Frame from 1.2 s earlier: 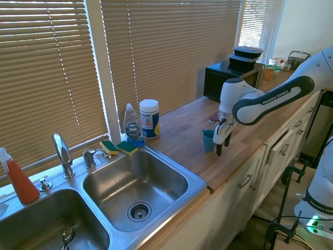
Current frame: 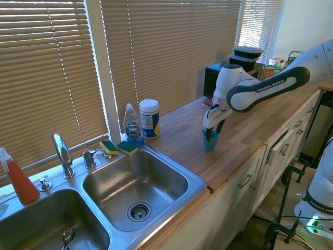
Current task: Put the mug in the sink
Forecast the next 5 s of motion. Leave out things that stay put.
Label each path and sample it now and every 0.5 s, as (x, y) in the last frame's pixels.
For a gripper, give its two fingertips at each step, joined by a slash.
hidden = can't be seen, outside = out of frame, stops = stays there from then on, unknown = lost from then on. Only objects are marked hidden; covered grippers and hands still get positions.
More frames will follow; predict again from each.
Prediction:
teal mug: (210, 141) (210, 141) (210, 141) (210, 141) (209, 142) (209, 138) (197, 135) (176, 139) (155, 154) (143, 174) (146, 187)
gripper: (217, 132)/(208, 139) (210, 138)/(201, 145) (210, 143)/(201, 150) (208, 144)/(202, 148) (206, 146)/(204, 148) (205, 145)/(205, 145) (195, 136)/(195, 136) (173, 139)/(173, 139) (146, 161)/(146, 161) (139, 179)/(139, 180) (142, 193)/(142, 193)

